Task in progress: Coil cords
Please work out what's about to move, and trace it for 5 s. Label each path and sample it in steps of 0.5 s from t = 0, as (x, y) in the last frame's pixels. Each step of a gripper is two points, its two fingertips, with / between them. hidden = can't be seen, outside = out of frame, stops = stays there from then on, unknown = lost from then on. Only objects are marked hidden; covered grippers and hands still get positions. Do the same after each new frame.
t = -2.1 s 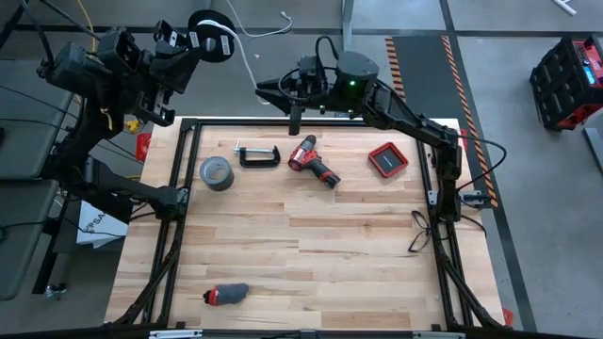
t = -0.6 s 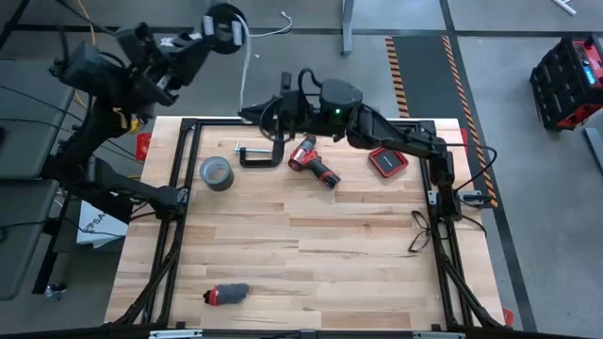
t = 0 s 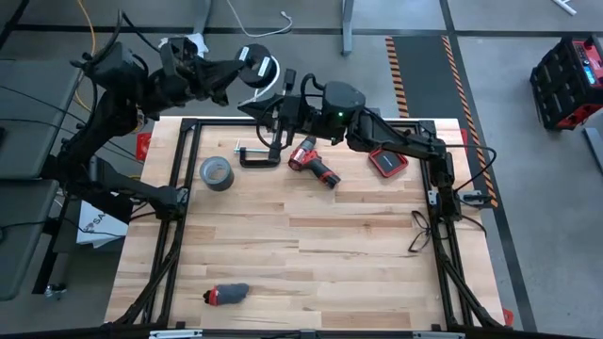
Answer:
black cord spool: (255, 66) (257, 80) (257, 95) (244, 95) (238, 109) (234, 110) (226, 89) (217, 67) (226, 58) (227, 55) (222, 52)
white cord: (269, 85) (270, 93) (269, 101) (256, 91) (247, 86) (243, 85) (246, 81) (248, 77) (252, 86) (257, 76) (255, 68)
robot's left gripper: (244, 63)/(243, 63) (257, 81)/(257, 81) (251, 97)/(250, 97) (235, 95)/(235, 95) (226, 107)/(226, 107) (231, 121)/(231, 121) (215, 103)/(215, 103) (204, 69)/(204, 69) (226, 66)/(226, 66) (222, 61)/(222, 61) (209, 55)/(209, 55)
robot's right gripper: (239, 107)/(239, 107) (240, 90)/(240, 90) (243, 77)/(243, 77) (245, 75)/(245, 75) (246, 73)/(246, 73) (249, 71)/(249, 71) (257, 65)/(257, 65) (254, 78)/(254, 78) (253, 85)/(253, 85) (252, 89)/(252, 89) (245, 105)/(248, 98)

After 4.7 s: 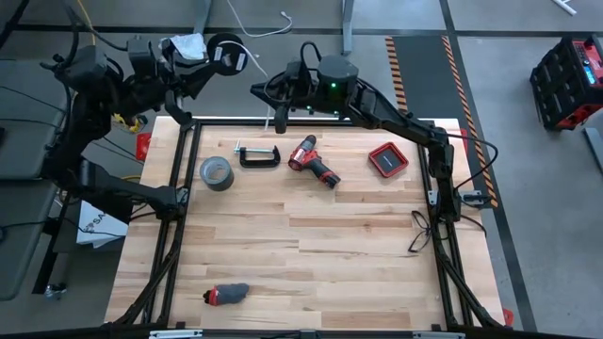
black cord spool: (226, 55) (220, 50) (213, 46) (211, 45) (211, 45) (213, 46) (246, 57) (263, 80) (259, 93) (246, 115) (233, 136)
white cord: (259, 70) (253, 67) (248, 64) (248, 59) (248, 58) (245, 57) (260, 79) (269, 97) (265, 110) (250, 112) (235, 114)
robot's left gripper: (220, 61)/(220, 61) (206, 52)/(206, 52) (207, 54)/(207, 54) (205, 52)/(205, 52) (205, 52)/(205, 52) (207, 53)/(207, 53) (236, 58)/(236, 58) (253, 76)/(253, 76) (246, 90)/(246, 90) (237, 113)/(237, 113) (220, 140)/(220, 140)
robot's right gripper: (251, 91)/(252, 89) (244, 109)/(246, 100) (257, 83)/(263, 76) (256, 85)/(262, 79) (256, 85)/(261, 80) (255, 95)/(255, 94) (238, 112)/(238, 112) (235, 117)/(235, 117) (229, 122)/(229, 122) (229, 117)/(229, 117) (233, 98)/(233, 98)

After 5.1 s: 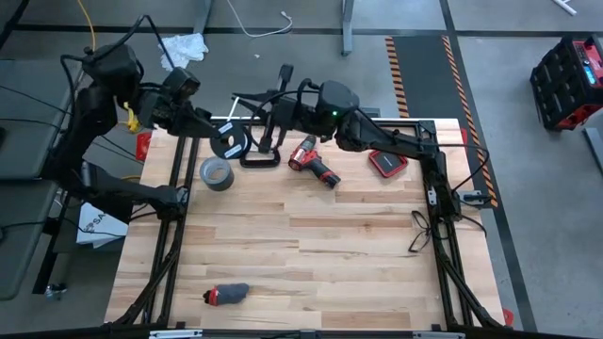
black cord spool: (230, 140) (227, 107) (230, 78) (234, 70) (241, 62) (240, 58) (235, 52) (225, 46) (220, 45) stops
white cord: (232, 115) (234, 93) (237, 75) (239, 67) (249, 61) (251, 58) (250, 54) (243, 49) stops
robot's left gripper: (220, 140)/(220, 140) (220, 112)/(220, 112) (224, 79)/(224, 79) (227, 65)/(227, 65) (239, 56)/(239, 56) (238, 52)/(238, 52) (233, 42)/(233, 42) (221, 38)/(221, 38) (215, 36)/(215, 36) stops
robot's right gripper: (234, 94)/(234, 94) (246, 83)/(246, 83) (256, 80)/(256, 80) (255, 82)/(255, 82) (252, 84)/(252, 84) (252, 81)/(252, 79) (251, 83)/(254, 76) (258, 78)/(261, 72) (261, 80)/(265, 74) (267, 82)/(270, 75) (267, 82)/(270, 76)

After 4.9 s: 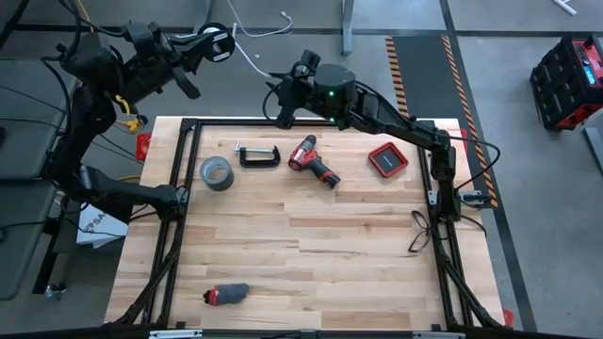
black cord spool: (216, 43) (220, 44) (228, 52) (237, 51) (237, 47) (237, 45) (259, 66) (259, 86) (244, 94) (243, 114) (252, 140)
white cord: (238, 48) (242, 47) (248, 61) (255, 63) (255, 62) (252, 58) (269, 77) (274, 90) (252, 105) (247, 125) (254, 149)
robot's left gripper: (212, 35)/(212, 35) (217, 37)/(217, 37) (222, 40)/(222, 40) (248, 49)/(248, 49) (226, 24)/(226, 24) (228, 25)/(228, 25) (254, 45)/(254, 45) (256, 66)/(256, 66) (245, 85)/(245, 85) (232, 79)/(232, 79) (230, 113)/(230, 113)
robot's right gripper: (267, 82)/(270, 76) (268, 81)/(268, 81) (254, 104)/(254, 104) (249, 109)/(249, 109) (245, 104)/(245, 104) (239, 113)/(239, 113) (241, 106)/(241, 106) (245, 95)/(245, 95) (254, 71)/(254, 71) (255, 68)/(255, 68) (274, 68)/(274, 68)

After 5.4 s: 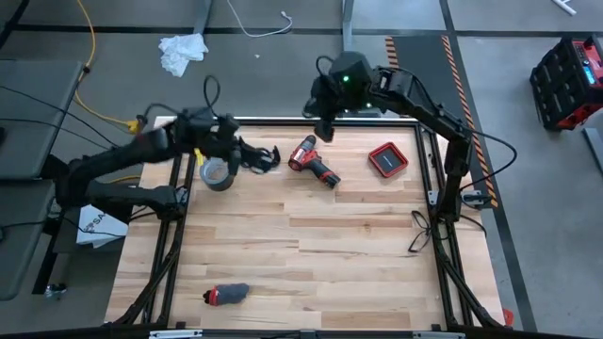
black cord spool: (259, 161) (267, 189) (280, 214) (297, 222) (296, 224) (294, 220) (292, 215) stops
white cord: (259, 169) (270, 197) (282, 223) (291, 236) (290, 238) (294, 232) (297, 225) stops
robot's left gripper: (262, 153)/(262, 153) (269, 192)/(269, 192) (279, 208)/(279, 208) (301, 219)/(301, 219) (300, 217)/(301, 219) (298, 210)/(301, 212) (292, 203)/(294, 205) (262, 165)/(264, 167) (243, 160)/(243, 160) (245, 188)/(245, 188) (245, 183)/(245, 183)
robot's right gripper: (301, 109)/(301, 109) (313, 171)/(313, 171) (317, 212)/(317, 212) (320, 212)/(320, 212) (320, 212)/(321, 211) (322, 211)/(324, 207) (333, 207)/(335, 204) (347, 163)/(350, 159) (357, 174)/(357, 174) (342, 175)/(342, 175) (330, 172)/(330, 172)

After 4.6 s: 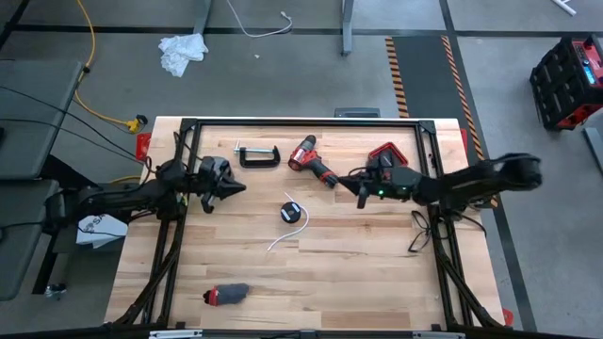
robot's left gripper: (246, 189)/(246, 189) (245, 183)/(245, 183) (247, 182)/(247, 182) (249, 187)/(249, 187) (249, 189)/(249, 189) (246, 188)/(246, 188) (235, 186)/(235, 186) (235, 202)/(235, 202) (233, 210)/(233, 210) stops
robot's right gripper: (337, 179)/(337, 179) (337, 169)/(337, 169) (364, 167)/(364, 167) (365, 181)/(365, 181) (368, 183)/(368, 183) (376, 181)/(376, 181) stops

